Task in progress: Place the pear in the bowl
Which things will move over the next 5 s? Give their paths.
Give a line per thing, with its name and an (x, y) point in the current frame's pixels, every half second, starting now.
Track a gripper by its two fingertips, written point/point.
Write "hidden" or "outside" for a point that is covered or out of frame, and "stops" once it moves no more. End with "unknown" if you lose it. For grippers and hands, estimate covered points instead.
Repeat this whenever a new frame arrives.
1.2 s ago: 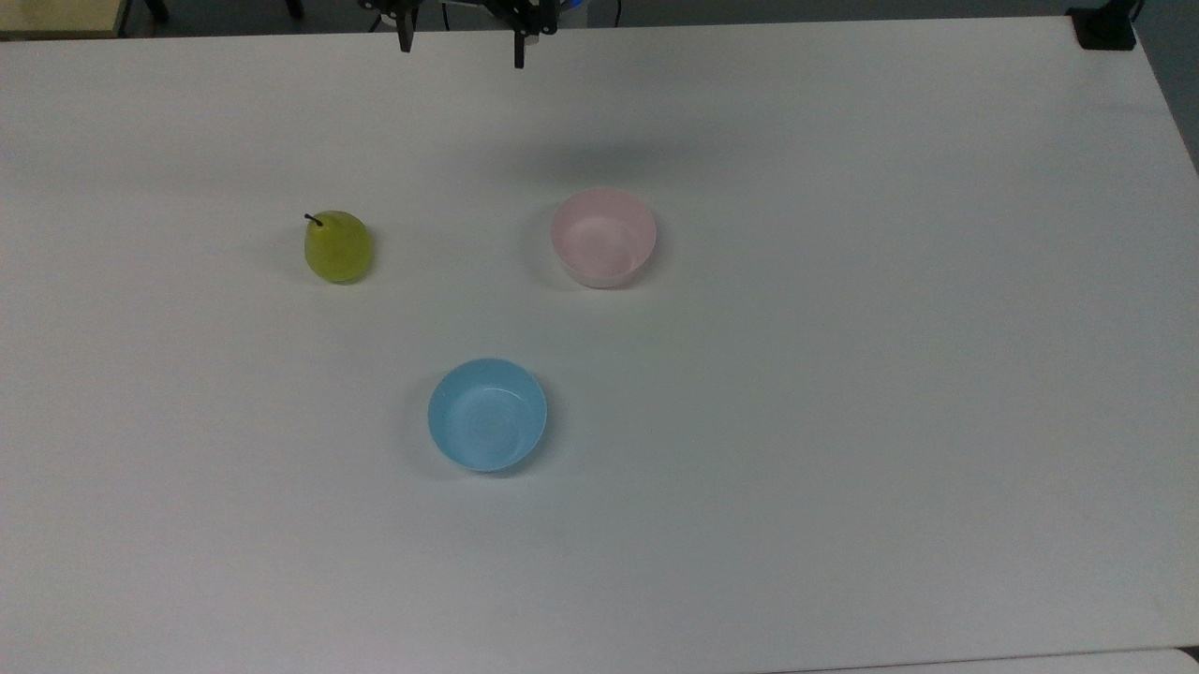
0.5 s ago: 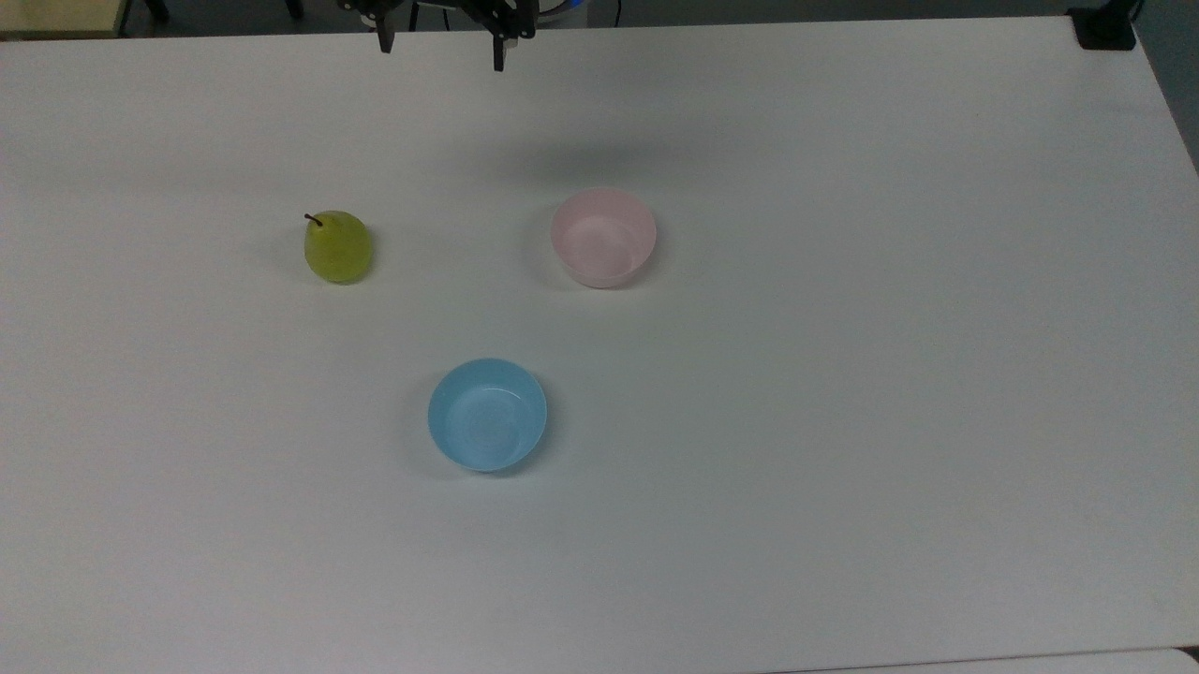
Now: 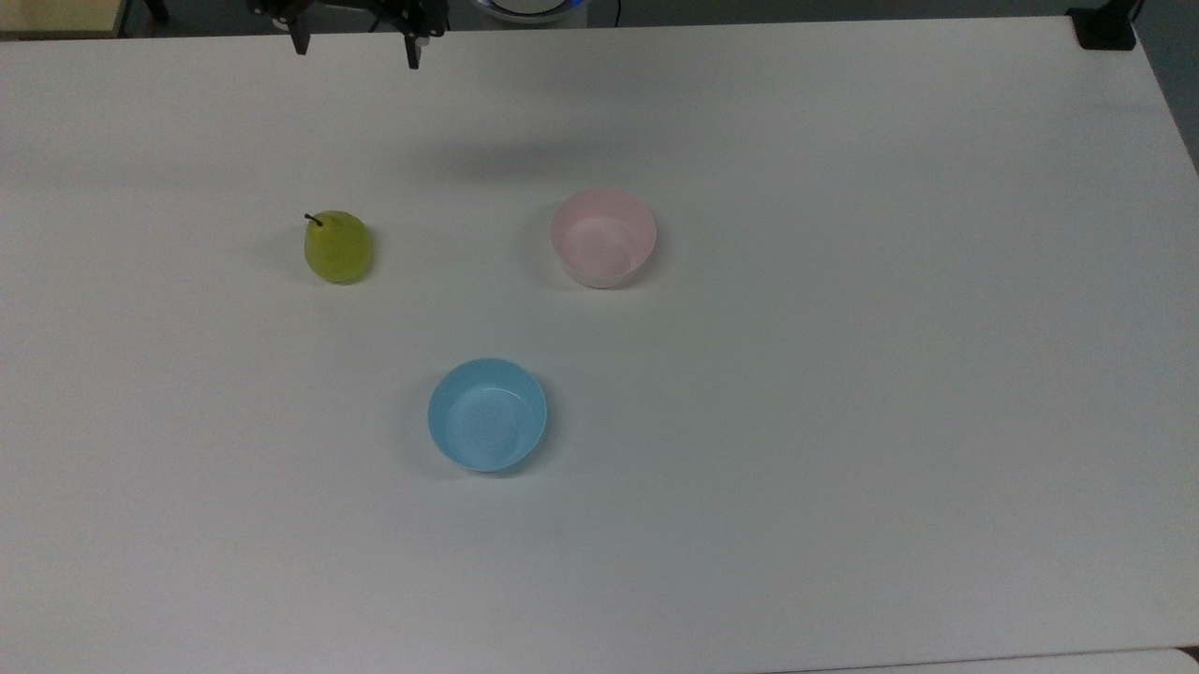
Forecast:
green pear: (339, 247) (339, 247) (339, 247) (339, 247) (337, 247) (324, 242) (320, 182) (435, 168) (552, 176) (596, 202) (612, 234)
black two-finger gripper: (302, 54)/(414, 69) (253, 125)/(358, 138) (274, 202)/(368, 210) (282, 234)/(370, 239) (288, 247)/(365, 251) (288, 243)/(354, 248) (283, 183)/(355, 188) (400, 167)/(472, 172) (518, 177)/(587, 180) (563, 204)/(629, 204) (582, 236)/(644, 233)

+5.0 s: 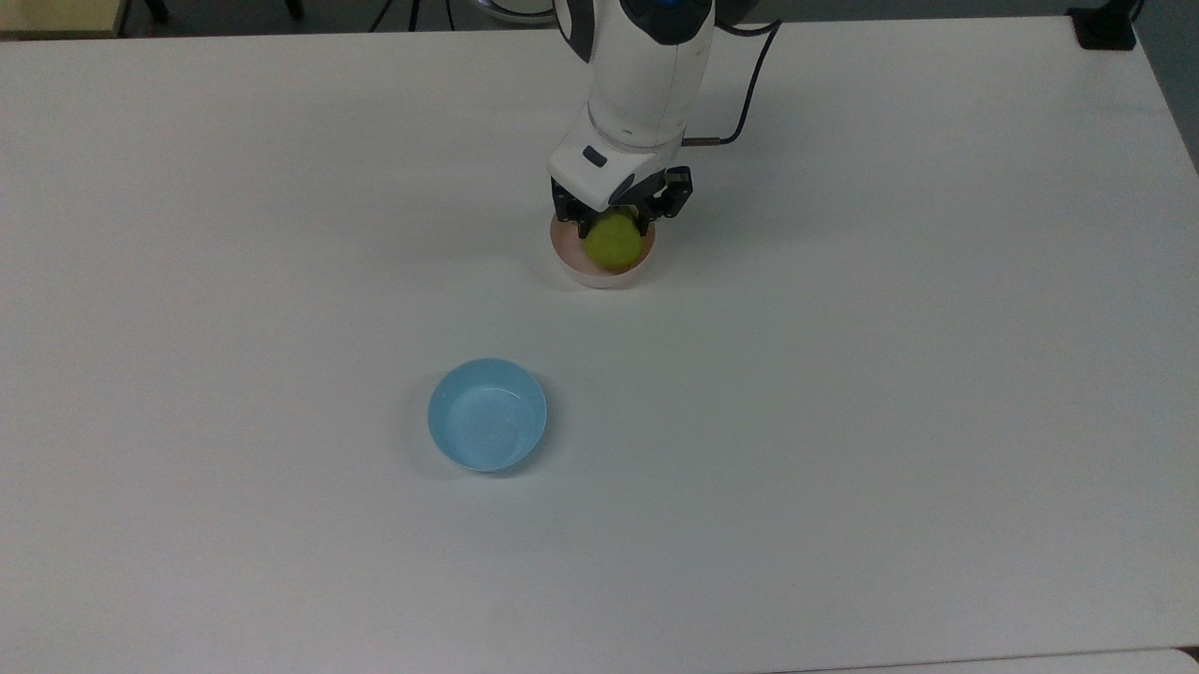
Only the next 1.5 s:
black two-finger gripper: (583, 238)/(644, 234) (550, 218)/(639, 218) (483, 155)/(584, 165) (412, 82)/(523, 103)

